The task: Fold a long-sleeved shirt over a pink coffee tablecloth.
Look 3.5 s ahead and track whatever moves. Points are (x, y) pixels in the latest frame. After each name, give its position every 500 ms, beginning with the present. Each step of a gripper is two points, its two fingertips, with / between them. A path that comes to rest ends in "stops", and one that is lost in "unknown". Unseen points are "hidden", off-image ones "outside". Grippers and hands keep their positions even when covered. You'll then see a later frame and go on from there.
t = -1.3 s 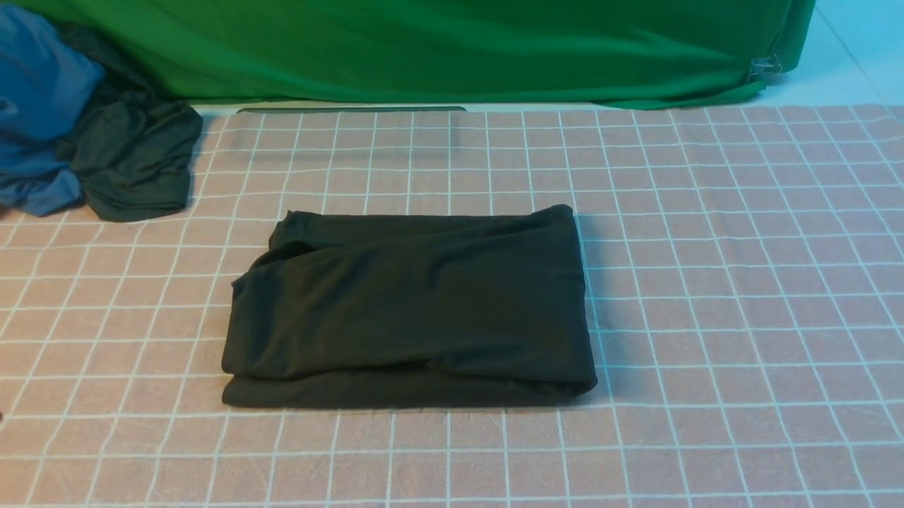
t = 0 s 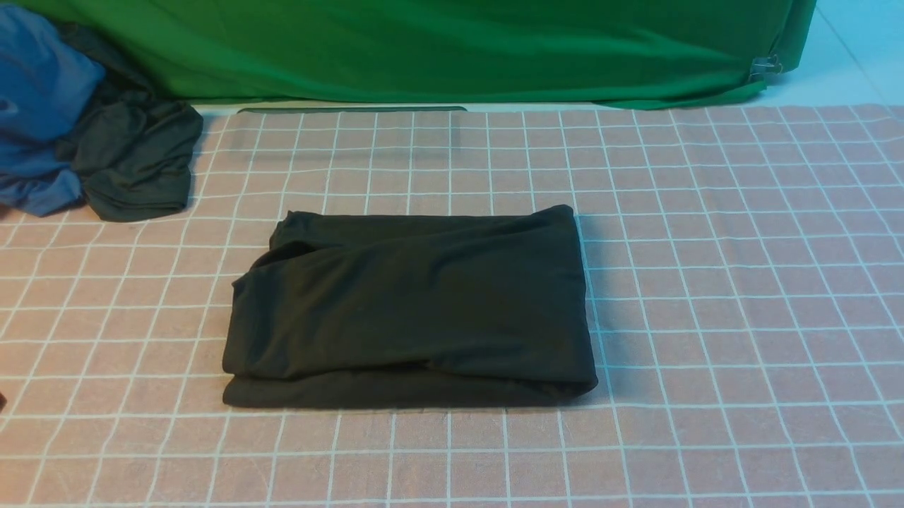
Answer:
robot's left gripper: outside outside (51, 435)/(53, 435) stops

